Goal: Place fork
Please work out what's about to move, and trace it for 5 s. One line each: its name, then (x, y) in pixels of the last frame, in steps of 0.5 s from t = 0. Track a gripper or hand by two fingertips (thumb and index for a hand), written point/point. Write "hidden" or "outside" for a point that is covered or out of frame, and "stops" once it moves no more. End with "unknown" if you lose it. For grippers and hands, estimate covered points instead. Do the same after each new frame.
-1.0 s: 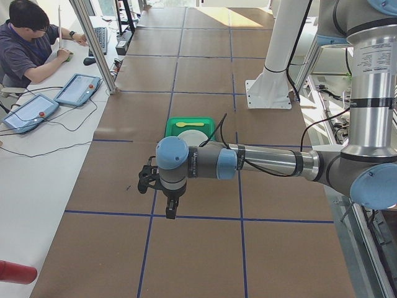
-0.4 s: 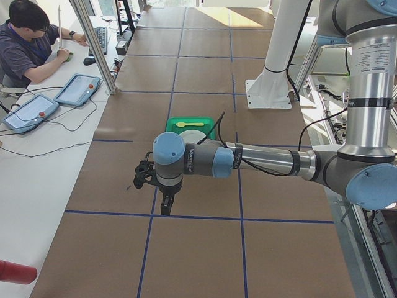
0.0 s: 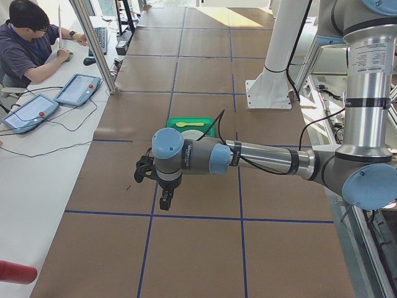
pale green plastic fork: hidden hidden hidden (191, 149) (191, 149) (191, 149) (191, 149) (191, 146) (191, 146) (190, 154) (189, 160)
robot gripper: (164, 210)/(166, 206) (164, 185)/(165, 181) (172, 169)/(173, 166) (182, 154)/(183, 151) (186, 154)/(187, 150) (190, 154)/(191, 149) (194, 153)/(195, 149) (194, 150)/(194, 146) (194, 150)/(194, 146) (194, 156)/(194, 153) (192, 168)/(192, 164)
human hand on the right: (81, 43)/(87, 45) (81, 43)/(87, 45) (81, 43)/(87, 44) (81, 42)/(86, 44) (80, 42)/(85, 43) (79, 41)/(85, 43) (79, 41)/(84, 42) (77, 41)/(82, 41) (73, 42)/(78, 44) (70, 45)/(73, 48) (68, 47)/(70, 52)

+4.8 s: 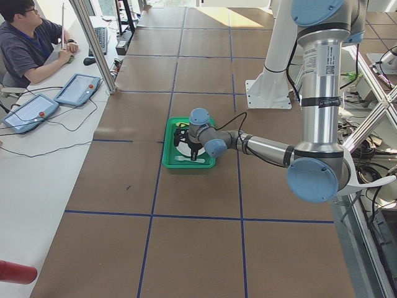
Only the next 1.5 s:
robot gripper: (194, 161)/(194, 158) (189, 180)/(189, 177) (184, 200)/(185, 196) (181, 215)/(182, 210)

